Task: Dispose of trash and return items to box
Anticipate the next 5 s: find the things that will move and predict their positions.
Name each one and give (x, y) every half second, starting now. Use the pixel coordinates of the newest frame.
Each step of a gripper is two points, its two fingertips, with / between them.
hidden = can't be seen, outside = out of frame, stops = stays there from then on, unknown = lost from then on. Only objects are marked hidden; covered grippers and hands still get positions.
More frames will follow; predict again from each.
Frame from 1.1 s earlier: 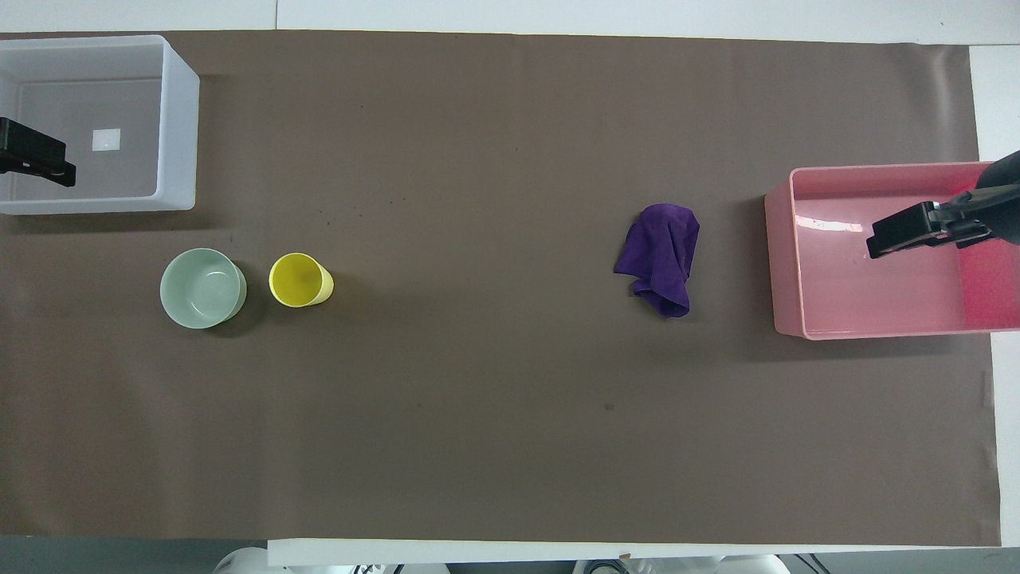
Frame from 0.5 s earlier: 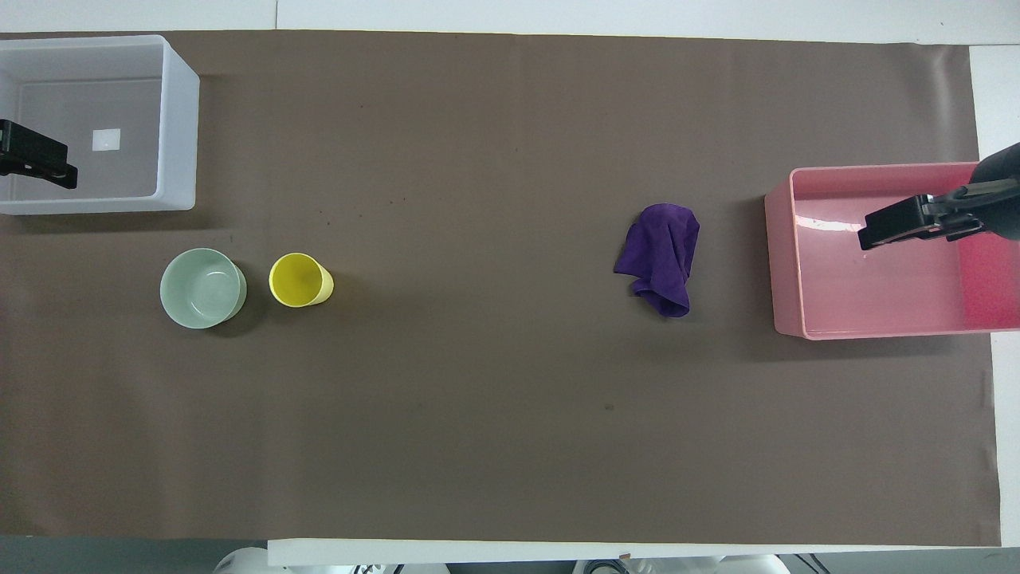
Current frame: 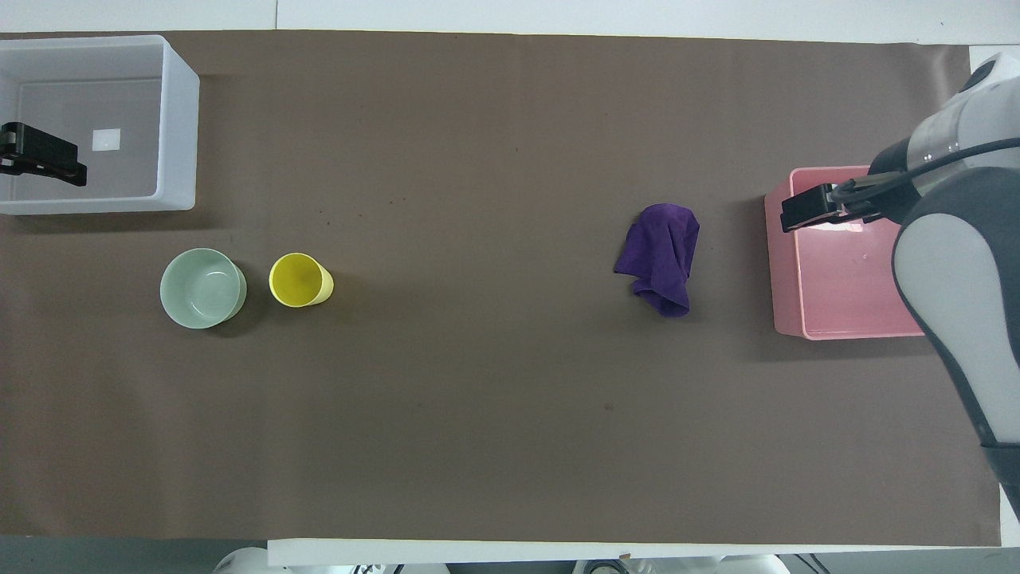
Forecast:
pale green bowl: (202, 289) (202, 289) (202, 289) (209, 279) (142, 229) (93, 148) (97, 121) (114, 129) stops
yellow cup: (300, 281) (300, 281) (300, 281) (300, 281) (300, 281) (300, 281) (300, 281) (300, 281) (300, 281) (300, 281) (291, 249)
purple cloth: (660, 258) (660, 258) (660, 258) (668, 253) (725, 231) (843, 248) (873, 268) (843, 273) stops
robot's left gripper: (74, 174)/outside (164, 264)/(100, 270) (186, 278)/(150, 283) (171, 279)/(169, 280) (93, 245)/(91, 245) (7, 150)/(5, 150) (74, 133)/(73, 134) (68, 111)/(27, 120) (157, 213)/(88, 221) (298, 282)/(242, 287) (272, 265)/(268, 265)
robot's right gripper: (861, 215)/(787, 223) (740, 208)/(678, 220) (693, 235)/(643, 244) (671, 239)/(663, 240) (725, 213)/(718, 214) (870, 219)/(863, 220) (869, 253)/(859, 254) (886, 252)/(841, 257) (890, 223)/(824, 229) (911, 227)/(835, 231) (969, 252)/(886, 258)

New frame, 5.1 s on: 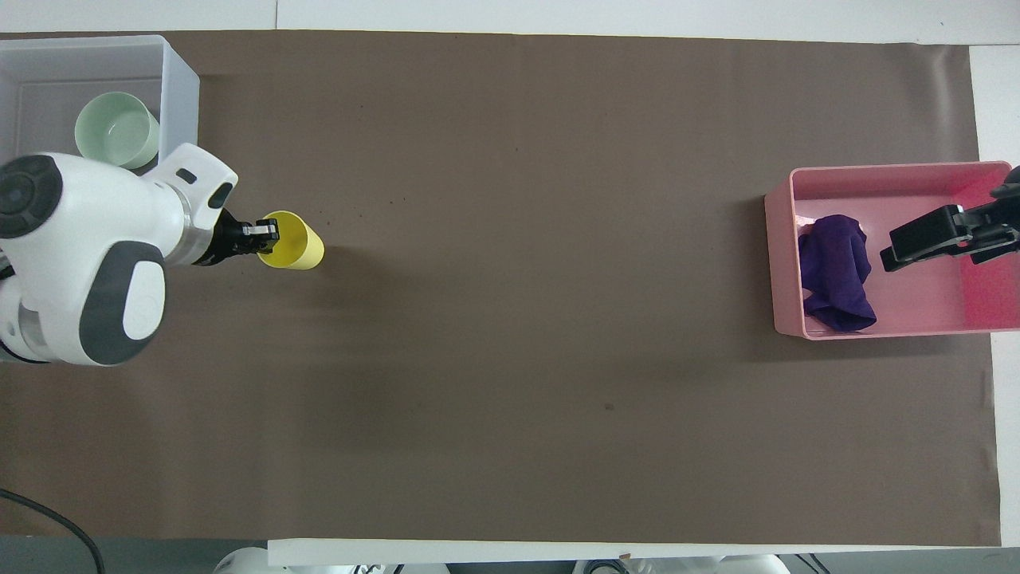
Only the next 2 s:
yellow cup: (288, 241) (135, 128) (89, 133) (103, 136) (102, 137)
robot's left gripper: (264, 244)/(263, 244) (103, 137)/(101, 138) (60, 141)/(58, 142) (95, 122)/(61, 139) (86, 167)/(18, 190)

